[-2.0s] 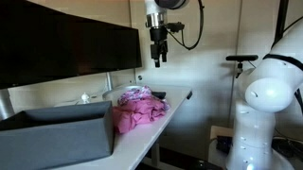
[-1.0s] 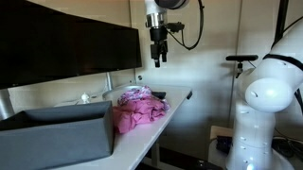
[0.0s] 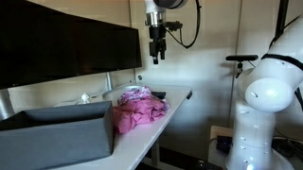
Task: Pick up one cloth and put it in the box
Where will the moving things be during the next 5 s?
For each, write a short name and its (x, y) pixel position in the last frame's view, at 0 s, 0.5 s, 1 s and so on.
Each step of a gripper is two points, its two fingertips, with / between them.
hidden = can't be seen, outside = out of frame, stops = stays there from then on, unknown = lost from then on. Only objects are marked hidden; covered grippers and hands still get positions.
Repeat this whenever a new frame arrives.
pink floral cloth: (140, 98) (140, 98) (140, 98) (140, 98) (140, 98) (140, 98) (141, 99) (143, 99) (143, 97) (139, 94) (130, 87)
gripper: (163, 60)/(156, 64) (157, 62)/(153, 65) (149, 70)/(146, 74) (150, 79)/(146, 84) (137, 85)/(131, 91) (139, 90)/(132, 97) (145, 95)/(138, 102) (145, 99)/(141, 104) (143, 96)/(142, 97) (141, 91)/(139, 92) (132, 80)/(130, 81)

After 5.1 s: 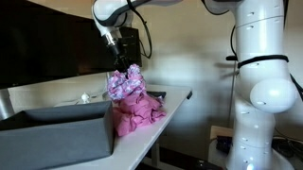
pink floral cloth: (128, 85) (118, 77) (106, 68) (92, 58) (77, 48) (59, 40) (45, 45) (32, 49) (34, 65) (34, 93) (40, 102)
gripper: (131, 78)/(129, 79) (123, 65)/(121, 66) (112, 52)/(110, 53) (100, 40)/(98, 40) (89, 27)/(87, 27) (69, 16)/(66, 15) (45, 12)/(41, 11) (33, 4)/(27, 2) (44, 32)/(39, 31) (44, 74)/(38, 74) (51, 93)/(45, 94)

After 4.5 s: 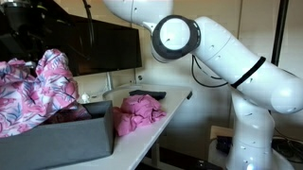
pink floral cloth: (34, 94) (41, 102) (47, 110) (53, 117) (52, 117) stops
gripper: (45, 76)/(39, 76) (52, 93)/(46, 94) (67, 102)/(62, 104) (72, 111)/(67, 114) (71, 111)/(59, 120) (68, 101)/(41, 115) (61, 81)/(29, 90) (66, 67)/(36, 73) (81, 55)/(60, 60) (90, 48)/(73, 51) (98, 42)/(81, 44)

